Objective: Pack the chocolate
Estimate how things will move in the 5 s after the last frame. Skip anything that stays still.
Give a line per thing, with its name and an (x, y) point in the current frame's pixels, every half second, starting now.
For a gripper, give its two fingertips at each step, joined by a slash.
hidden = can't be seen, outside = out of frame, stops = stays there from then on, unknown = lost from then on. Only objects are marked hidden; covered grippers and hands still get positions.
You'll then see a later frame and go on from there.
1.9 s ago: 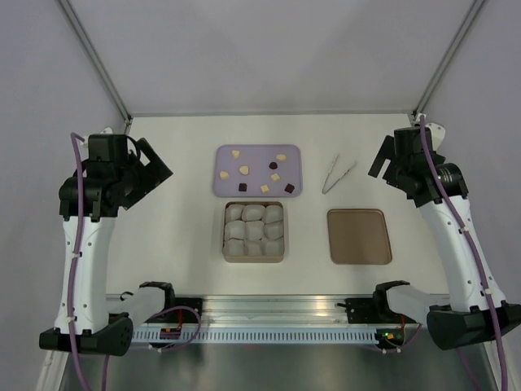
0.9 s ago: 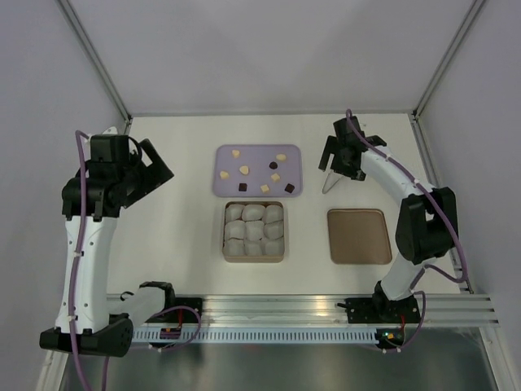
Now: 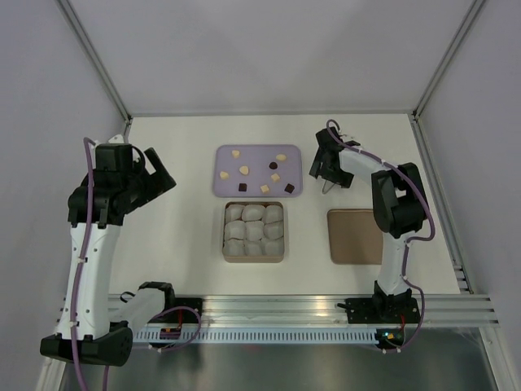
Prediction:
metal tongs with white tips: (337, 173) (337, 173) (337, 173) (336, 173) (335, 173) (334, 171) (333, 165) (330, 168) (312, 174) (295, 179) (287, 181)
robot's left gripper: (144, 197)/(172, 181) (144, 200)/(172, 183) (142, 200)/(171, 183) (140, 200)/(169, 184) (139, 200)/(168, 184) (138, 200)/(167, 184) (139, 201)/(168, 184) (142, 201)/(170, 185) (142, 203)/(170, 186) (142, 208)/(171, 192) (142, 211)/(171, 195)
robot's right gripper: (319, 178)/(341, 186) (321, 175)/(342, 182) (324, 175)/(341, 181) (323, 174)/(339, 180) (329, 177)/(337, 180) (330, 178)/(335, 179) (329, 166)/(335, 167) (327, 172)/(334, 173) (311, 173)/(318, 172) (292, 186)/(298, 184) (286, 187)/(292, 185)

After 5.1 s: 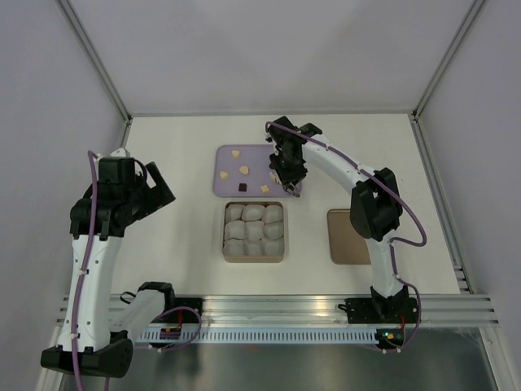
metal tongs with white tips: (286, 182) (285, 183) (283, 183) (283, 183) (283, 180) (289, 184) (284, 204) (279, 219) (279, 222) stops
white square chocolate: (275, 177) (275, 177) (275, 177) (275, 177) (274, 172) (278, 173) (273, 191) (268, 205) (269, 209) hidden hidden
robot's left gripper: (142, 211)/(171, 195) (142, 212)/(171, 196) (142, 212)/(171, 196) (142, 212)/(171, 196) (143, 214)/(171, 198) (146, 219)/(174, 203) (149, 221)/(177, 205) stops
robot's right gripper: (285, 188)/(292, 186) (285, 190)/(292, 188) (283, 189)/(290, 187) (283, 189)/(289, 187) (283, 184)/(288, 183) (290, 186)/(295, 184) (284, 214)/(290, 211) (279, 224)/(285, 222) (279, 226)/(285, 224) stops

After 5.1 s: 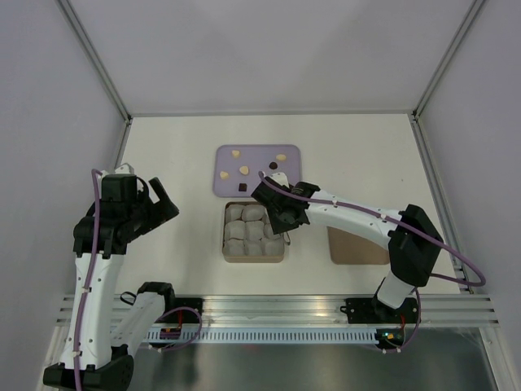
metal tongs with white tips: (276, 224) (276, 225) (275, 225) (274, 225) (274, 225) (274, 225) (274, 219) (273, 211) (270, 198) (269, 189) (269, 190)
robot's right gripper: (278, 230)/(283, 228) (277, 231)/(283, 229) (276, 230)/(282, 229) (276, 230)/(281, 229) (275, 230)/(282, 228) (274, 230)/(283, 228) (276, 227)/(283, 225) (266, 206)/(274, 204) (264, 191)/(271, 190) (267, 196)/(274, 194) (268, 196)/(276, 194)

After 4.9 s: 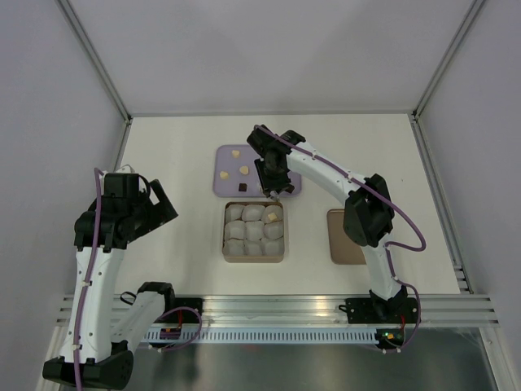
metal tongs with white tips: (269, 190) (269, 191) (269, 192) (269, 192) (267, 188) (267, 187) (269, 193) (263, 209) (259, 218) stops
white square chocolate: (265, 188) hidden hidden hidden hidden hidden (260, 183) (254, 201) (251, 210) stops
robot's left gripper: (145, 229)/(174, 212) (145, 229)/(174, 212) (145, 229)/(174, 212) (145, 229)/(174, 213) (145, 229)/(174, 213) (145, 229)/(174, 213) (153, 232)/(180, 215) (163, 225)/(188, 208) (167, 223)/(191, 207) (171, 223)/(195, 208) (174, 225)/(198, 210)
robot's right gripper: (268, 196)/(276, 194) (269, 198)/(277, 196) (269, 199)/(276, 197) (269, 199)/(275, 197) (266, 192)/(272, 191) (267, 189)/(272, 188) (266, 204)/(272, 202) (262, 218)/(268, 216) (259, 224)/(265, 222) stops

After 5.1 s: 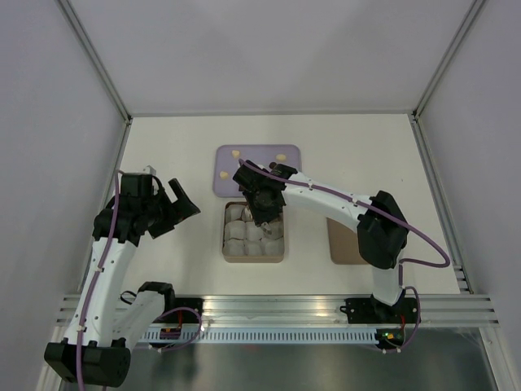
metal tongs with white tips: (258, 219) (258, 219) (258, 219) (258, 219) (257, 212) (260, 193) (276, 165) (299, 147) (298, 146) (299, 150) (298, 154)
robot's right gripper: (259, 224)/(264, 222) (259, 224)/(264, 223) (259, 225)/(265, 223) (258, 225)/(266, 223) (256, 217)/(262, 215) (254, 205)/(260, 203) (278, 157)/(284, 157) (298, 146)/(304, 144) (299, 150)/(303, 146) (300, 154)/(305, 148) (300, 157)/(305, 152)

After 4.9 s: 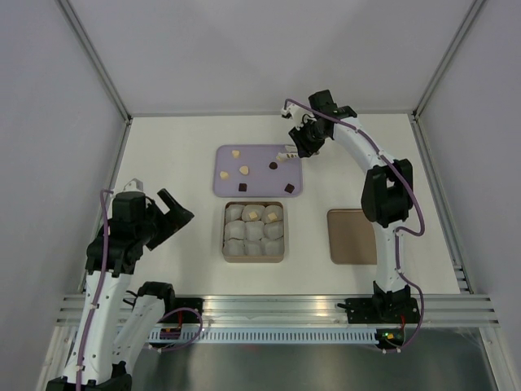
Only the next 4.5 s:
metal tongs with white tips: (298, 153) (298, 156) (296, 160) (296, 160) (294, 159) (286, 159) (265, 183) (258, 215) (249, 223) (243, 222)
white oval chocolate: (281, 157) (281, 157) (281, 157) (281, 157) (279, 155) (272, 153) (248, 173) (243, 205) (238, 212) (233, 210)
robot's left gripper: (169, 231)/(191, 214) (168, 232)/(191, 214) (167, 232)/(190, 214) (168, 232)/(190, 213) (168, 232)/(190, 213) (170, 234)/(191, 214) (175, 236)/(196, 216) stops
robot's right gripper: (300, 156)/(305, 151) (299, 159)/(304, 154) (298, 164)/(303, 159) (298, 164)/(301, 161) (299, 162)/(302, 159) (289, 163)/(293, 159) (267, 184)/(271, 181) (259, 222)/(264, 219) (250, 232)/(256, 229) (243, 225)/(249, 222)

